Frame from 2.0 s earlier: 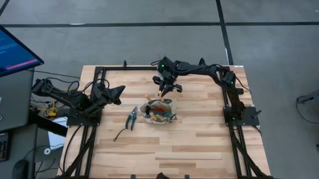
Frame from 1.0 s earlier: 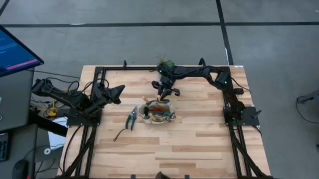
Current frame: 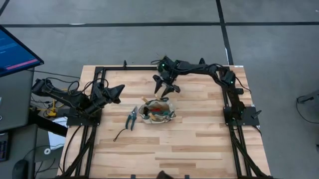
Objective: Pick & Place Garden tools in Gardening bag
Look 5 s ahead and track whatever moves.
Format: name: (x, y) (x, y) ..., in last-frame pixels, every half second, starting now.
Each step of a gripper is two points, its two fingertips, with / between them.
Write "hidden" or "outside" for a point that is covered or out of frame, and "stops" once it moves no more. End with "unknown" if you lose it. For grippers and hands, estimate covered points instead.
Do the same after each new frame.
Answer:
teal pruning shears: (132, 118) (132, 118) (132, 118) (132, 118) (132, 118) (132, 118) (132, 117) (130, 112) (125, 94) (135, 89) (140, 92)
robot's left gripper: (123, 85)/(123, 85) (126, 89)/(126, 89) (131, 113)/(131, 113) (120, 119)/(120, 119) (119, 121)/(124, 122) (124, 123)/(128, 124) (127, 126)/(128, 126) (130, 123)/(130, 123) (126, 103)/(126, 103) (136, 98)/(135, 98) (140, 101)/(140, 101)
robot's right gripper: (161, 98)/(155, 94) (166, 84)/(160, 77) (184, 75)/(182, 66) (187, 82)/(186, 74) (186, 86)/(185, 79) (186, 86)/(185, 79) (187, 87)/(186, 80) (185, 90)/(182, 81) (170, 90)/(168, 79) (150, 100)/(147, 90) (144, 102)/(142, 92)

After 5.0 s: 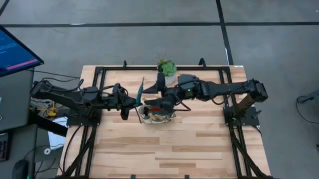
teal pruning shears: (140, 92) (141, 92) (145, 92) (147, 91) (148, 91) (157, 83) (189, 80) (192, 93) (194, 101) (188, 104) (187, 102)
robot's left gripper: (140, 101)/(140, 101) (142, 100)/(142, 100) (145, 100)/(145, 100) (148, 100)/(148, 100) (149, 96)/(149, 95) (145, 86)/(142, 81) (137, 78)/(132, 73) (131, 73)/(131, 73) (130, 66)/(130, 66) (129, 62)/(129, 62) (129, 62)/(129, 62)
robot's right gripper: (144, 102)/(142, 92) (144, 98)/(142, 89) (144, 97)/(142, 87) (144, 95)/(143, 90) (145, 93)/(144, 91) (153, 83)/(152, 81) (184, 78)/(184, 76) (190, 91)/(190, 89) (192, 98)/(192, 96) (187, 102)/(186, 100) (175, 107)/(175, 106)

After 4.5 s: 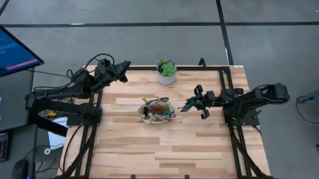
wooden-handled garden tool: (159, 100) (157, 100) (156, 99) (155, 99) (155, 99) (155, 99) stops
canvas gardening bag: (157, 111) (156, 111) (155, 111) (153, 110) (152, 110) (152, 110) stops
teal pruning shears: (188, 104) (187, 102) (186, 101) (184, 100) (177, 105) (169, 109) (167, 109) (166, 109) (165, 109) stops
robot's right gripper: (187, 102)/(186, 100) (175, 107)/(175, 106) (174, 101)/(174, 99) (184, 96)/(184, 95) (172, 105)/(172, 103) (167, 107)/(166, 106) (164, 106)/(163, 104) (160, 105)/(159, 99) (159, 106)/(159, 105) (157, 105)/(156, 104) (155, 107)/(155, 104)

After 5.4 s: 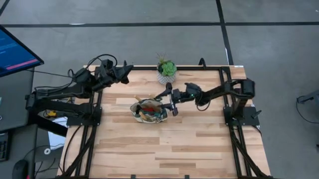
robot's left gripper: (132, 66)/(131, 66) (117, 68)/(117, 68) (118, 82)/(118, 82) (120, 91)/(120, 91) (117, 94)/(117, 94) (122, 97)/(122, 97) (123, 97)/(123, 97) (121, 106)/(121, 106) (120, 107)/(120, 107) (121, 107)/(121, 107) (127, 105)/(127, 105)
robot's right gripper: (157, 106)/(155, 97) (183, 80)/(182, 71) (217, 89)/(214, 79) (220, 93)/(217, 84) (215, 94)/(211, 87) (209, 94)/(206, 89) (208, 100)/(204, 94) (211, 113)/(207, 104) (206, 117)/(202, 108) (202, 112)/(200, 103) (202, 112)/(200, 103)

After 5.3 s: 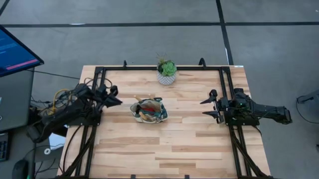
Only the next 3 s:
robot's left gripper: (121, 104)/(121, 104) (111, 111)/(110, 111) (108, 113)/(108, 113) (114, 113)/(114, 113) (100, 119)/(100, 119) (99, 121)/(98, 121) (98, 121)/(98, 121)

